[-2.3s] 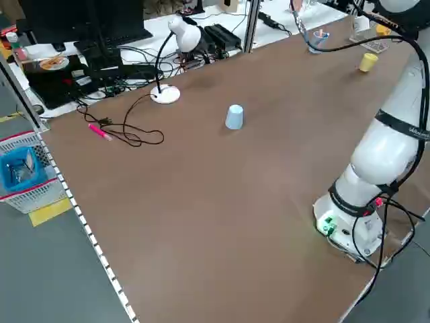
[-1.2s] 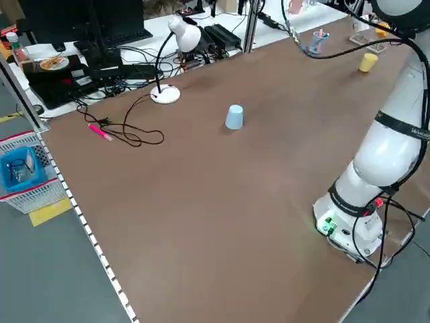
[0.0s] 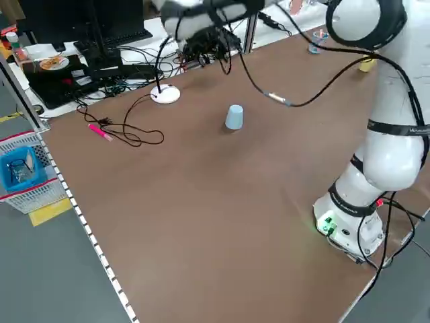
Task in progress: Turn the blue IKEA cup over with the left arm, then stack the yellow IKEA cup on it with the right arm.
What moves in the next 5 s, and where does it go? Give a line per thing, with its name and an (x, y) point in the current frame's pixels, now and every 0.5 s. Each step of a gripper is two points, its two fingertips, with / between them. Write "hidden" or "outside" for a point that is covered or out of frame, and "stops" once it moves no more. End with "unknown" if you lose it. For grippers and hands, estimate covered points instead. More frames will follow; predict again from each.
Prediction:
light blue cup: (234, 117) (234, 117) (234, 117) (234, 117) (234, 117) (234, 117) (234, 104) (233, 91) (234, 76) (243, 58) (254, 44)
yellow cup: (368, 63) hidden hidden hidden hidden hidden hidden hidden hidden hidden (367, 53)
left gripper: (201, 65)/(224, 59) (209, 87)/(224, 91) (217, 105)/(226, 117) (224, 108)/(233, 119) (232, 110)/(241, 122) (235, 112)/(245, 123) (233, 99)/(243, 110) (230, 85)/(242, 97) (230, 70)/(242, 83) (238, 53)/(251, 65) (249, 39)/(262, 51)
right gripper: outside outside (376, 36)/(384, 38) (374, 42)/(382, 44) (373, 48)/(381, 50) (371, 51)/(378, 53) (370, 53)/(377, 55) (370, 55)/(376, 57) (370, 56)/(375, 58) (370, 52)/(374, 54) (370, 49)/(373, 50)

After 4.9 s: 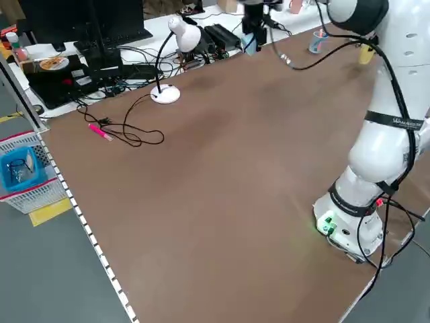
light blue cup: (250, 43) (271, 48) (292, 53) (306, 62) (315, 73) (320, 83) (320, 87) stops
yellow cup: (367, 54) (367, 51) (367, 48) (366, 46) (365, 45) (365, 45) (365, 44) (365, 44) hidden hidden hidden
left gripper: (245, 38)/(259, 50) (268, 42)/(276, 56) (290, 45)/(293, 63) (305, 54)/(305, 71) (315, 66)/(313, 80) (320, 75)/(317, 89) (322, 78)/(318, 92) (323, 77)/(318, 92) (323, 68)/(320, 83) (322, 52)/(323, 68) outside
right gripper: (370, 49)/(373, 50) (370, 46)/(373, 47) (370, 43)/(373, 44) (370, 41)/(373, 42) (369, 40)/(372, 41) (368, 39)/(372, 41) (368, 39)/(371, 40) (368, 38)/(371, 40) (366, 37)/(369, 38) (363, 35)/(366, 36) (357, 35)/(360, 36)

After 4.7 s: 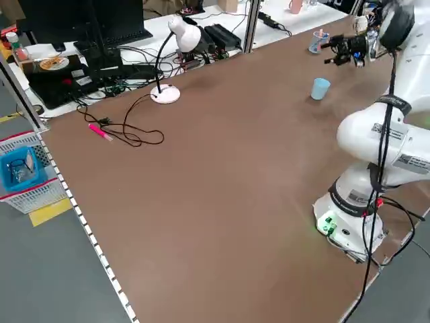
yellow cup: hidden hidden hidden (337, 43) (334, 53) (331, 62) (328, 70) (327, 72) (325, 74) (322, 85) (322, 85)
right gripper: (361, 34)/(365, 36) (354, 35)/(357, 36) (346, 36)/(349, 37) (339, 38)/(343, 40) (337, 48)/(340, 49) (334, 57)/(337, 58) (332, 65)/(335, 66) (330, 67)/(333, 67) (329, 69)/(332, 69) (326, 71)/(335, 71) (329, 53)/(337, 52)

